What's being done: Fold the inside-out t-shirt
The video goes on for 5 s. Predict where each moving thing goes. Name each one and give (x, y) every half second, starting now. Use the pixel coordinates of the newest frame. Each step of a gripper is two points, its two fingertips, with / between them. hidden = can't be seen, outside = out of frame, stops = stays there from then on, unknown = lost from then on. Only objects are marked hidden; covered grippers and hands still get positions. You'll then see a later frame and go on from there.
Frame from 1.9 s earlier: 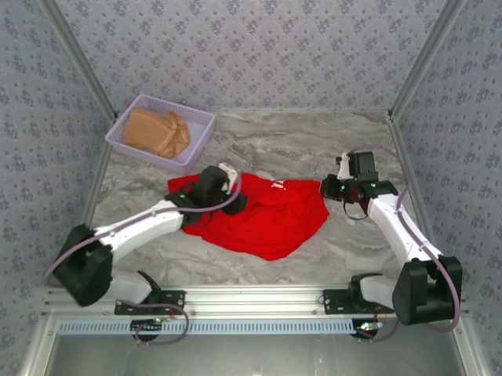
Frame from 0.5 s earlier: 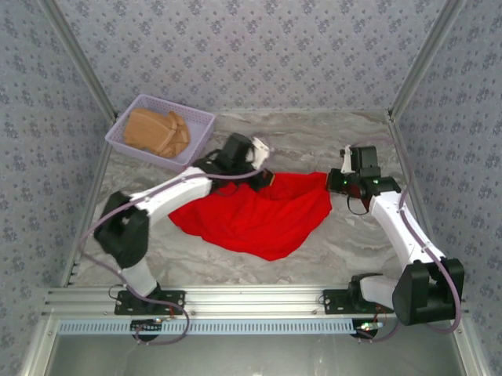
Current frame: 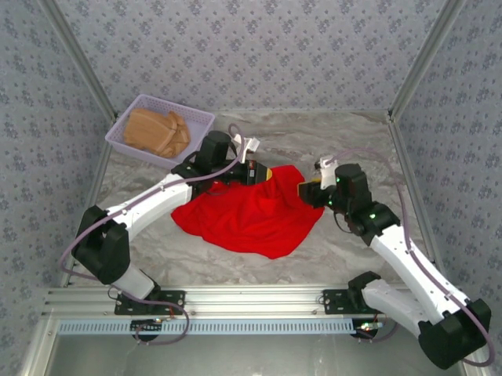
robot's left gripper: (271, 174)/(271, 174) (270, 174)/(270, 174) (269, 175)/(269, 175) (245, 167)/(254, 168) (260, 188)/(273, 194) (274, 183)/(274, 183) (268, 176)/(268, 176) (264, 177)/(264, 177) (265, 178)/(265, 178) (265, 176)/(265, 176) (248, 168)/(248, 168)
robot's right gripper: (299, 186)/(310, 183) (276, 194)/(281, 192) (277, 180)/(277, 180) (285, 184)/(285, 184) (285, 185)/(285, 185) (301, 174)/(306, 174) (272, 206)/(281, 202) (263, 208)/(270, 204) (262, 195)/(270, 190) (267, 197)/(267, 197) (285, 186)/(285, 186)

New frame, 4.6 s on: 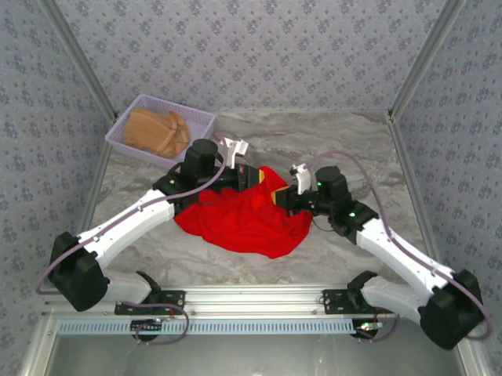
robot's left gripper: (263, 174)/(263, 174) (247, 169)/(248, 169) (246, 185)/(261, 190) (265, 188)/(270, 189) (257, 174)/(257, 174) (246, 180)/(246, 180) (247, 185)/(247, 185) (239, 181)/(239, 181) (229, 179)/(234, 180) (248, 190)/(260, 199) (267, 184)/(269, 186)
robot's right gripper: (272, 194)/(272, 194) (283, 186)/(283, 185) (281, 181)/(281, 181) (282, 184)/(282, 184) (303, 185)/(303, 185) (300, 190)/(302, 189) (272, 198)/(283, 188) (279, 185)/(279, 185) (278, 179)/(279, 179) stops

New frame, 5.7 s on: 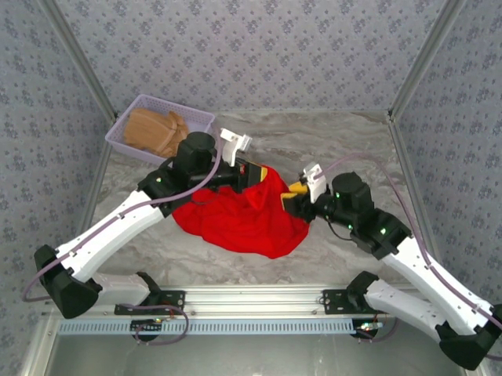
robot's left gripper: (266, 171)/(266, 171) (267, 174)/(267, 174) (253, 155)/(259, 155) (246, 177)/(256, 183) (258, 181)/(265, 195) (255, 180)/(261, 194) (259, 187)/(259, 187) (251, 190)/(251, 190) (259, 206)/(260, 211) (259, 197)/(266, 213) (278, 198)/(278, 198)
robot's right gripper: (282, 196)/(290, 189) (259, 193)/(264, 188) (272, 189)/(272, 188) (278, 181)/(279, 181) (280, 184)/(280, 184) (281, 185)/(282, 184) (284, 183)/(284, 183) (296, 171)/(296, 171) (296, 174)/(296, 174) (293, 190)/(293, 189) (295, 189)/(295, 189)

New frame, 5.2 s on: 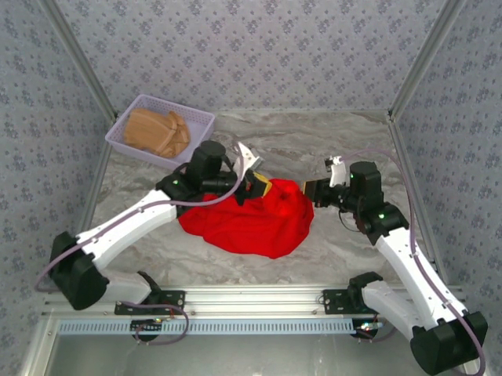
red t-shirt: (247, 215) (246, 214) (246, 217) (249, 212) (252, 207) (254, 170) (247, 169) (242, 184) (250, 179) (265, 172) (276, 206)
robot's left gripper: (271, 186)/(271, 186) (262, 180)/(262, 180) (273, 233)/(279, 242) (206, 185)/(225, 186) (222, 194)/(223, 194) (199, 132)/(199, 132) (196, 214)/(215, 214) (228, 159)/(250, 160) (252, 154)/(252, 154) (235, 132)/(236, 132) (220, 211)/(237, 215)
robot's right gripper: (303, 185)/(306, 184) (293, 201)/(302, 197) (310, 192)/(322, 191) (293, 194)/(311, 193) (303, 197)/(304, 197) (321, 114)/(322, 114) (312, 197)/(324, 199) (287, 188)/(302, 189) (295, 193)/(296, 193) (326, 142)/(327, 142) (310, 216)/(322, 218)

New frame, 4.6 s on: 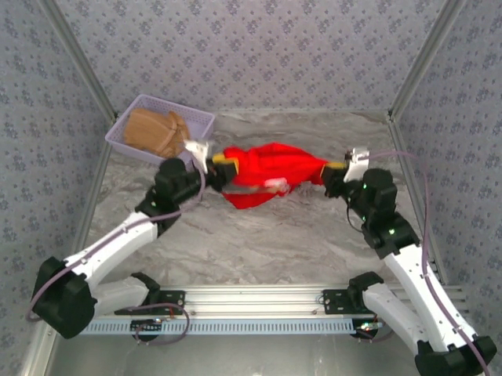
red t-shirt: (268, 170) (276, 206) (276, 206) (274, 207) (273, 205) (272, 204) (271, 204) stops
robot's left gripper: (231, 158)/(238, 160) (235, 198)/(252, 204) (266, 213)/(272, 219) (264, 193)/(264, 193) (249, 190)/(254, 191) (260, 211)/(269, 219) (259, 197)/(273, 208) (273, 206)/(273, 206) (261, 192)/(261, 192) (261, 193)/(261, 193) (247, 186)/(254, 187)
robot's right gripper: (324, 165)/(327, 164) (298, 215)/(310, 216) (304, 210)/(318, 212) (277, 216)/(295, 211) (279, 197)/(280, 197) (272, 197)/(272, 197) (277, 200)/(277, 200) (295, 195)/(297, 194) (288, 203)/(300, 196) (270, 204)/(276, 200) (276, 197)/(276, 197)

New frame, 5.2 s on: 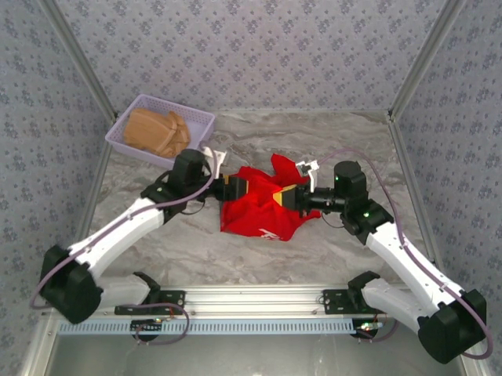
robot's left gripper: (234, 181)/(248, 184) (259, 196)/(267, 204) (272, 200)/(273, 200) (269, 184)/(269, 184) (264, 174)/(264, 174) (262, 173)/(262, 173) (236, 165)/(246, 165) (257, 200)/(264, 206) (266, 196)/(266, 196) (266, 176)/(266, 176) (262, 174)/(262, 174)
robot's right gripper: (274, 196)/(275, 195) (275, 197)/(275, 196) (279, 200)/(279, 200) (291, 183)/(299, 180) (272, 211)/(279, 203) (259, 199)/(259, 199) (277, 192)/(277, 191) (276, 188)/(277, 188) (281, 190)/(282, 190) (289, 190)/(298, 185) (256, 208)/(266, 198)

